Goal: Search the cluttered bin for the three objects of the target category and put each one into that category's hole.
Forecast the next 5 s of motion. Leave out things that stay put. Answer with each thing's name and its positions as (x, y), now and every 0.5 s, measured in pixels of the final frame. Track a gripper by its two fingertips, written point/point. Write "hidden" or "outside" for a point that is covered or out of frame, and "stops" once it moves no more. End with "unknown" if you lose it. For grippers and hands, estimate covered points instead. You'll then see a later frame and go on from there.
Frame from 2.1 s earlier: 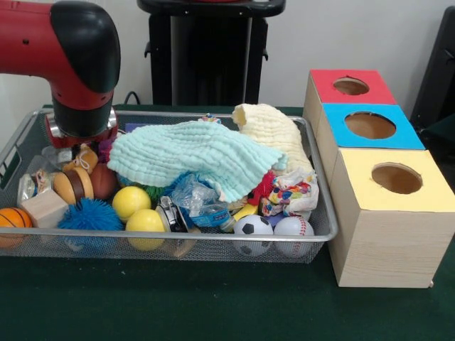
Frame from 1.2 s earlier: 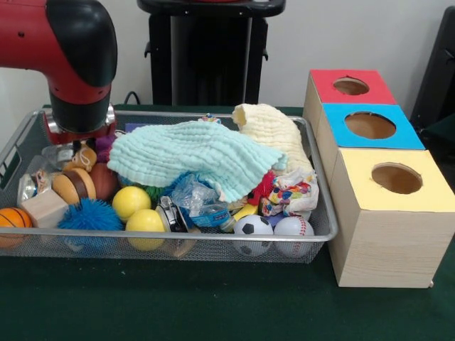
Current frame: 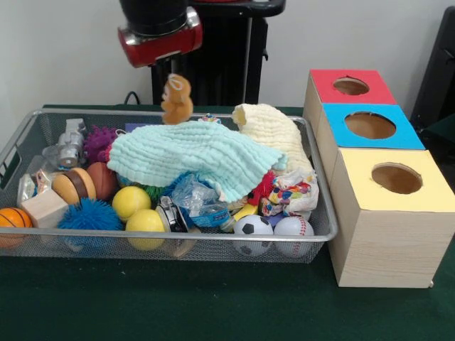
small brown plush monkey: (177, 99) (246, 84) (307, 77) (326, 76) (321, 79) (325, 77) (339, 74) (355, 76) (361, 80) (352, 81) (348, 83)
gripper: (178, 93)/(177, 93) (246, 76)/(245, 77) (303, 71)/(302, 71) (317, 70)/(316, 71) (313, 72)/(313, 72) (319, 70)/(319, 70) (334, 66)/(334, 66) (353, 68)/(353, 69) (353, 75)/(353, 75) (340, 75)/(340, 76) (341, 73)/(330, 78)

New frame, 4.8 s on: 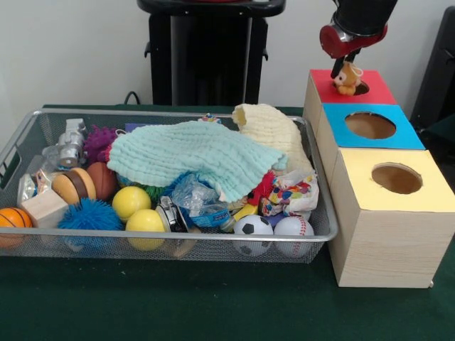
gripper: (337, 76)/(337, 76) (344, 72)/(327, 80) (345, 73)/(328, 81) (345, 73)/(328, 80) (341, 56)/(321, 64) (338, 42)/(318, 50) (335, 44)/(316, 52) (304, 57)/(285, 64) (249, 77)/(227, 82) (216, 116)/(193, 121) (233, 149)/(210, 156)

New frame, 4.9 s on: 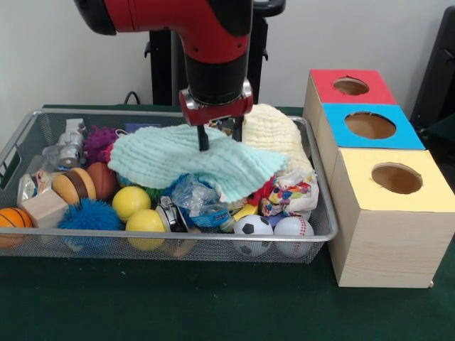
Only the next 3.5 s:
mint green cloth: (196, 159) (203, 165) (205, 166) (209, 170) (207, 170) (196, 151) (165, 122) (118, 87)
gripper: (230, 144)/(206, 151) (242, 156)/(219, 164) (245, 158)/(227, 164) (235, 162)/(235, 162) (227, 154)/(227, 154) (192, 122)/(192, 122) (143, 81)/(143, 81) (112, 55)/(112, 55)

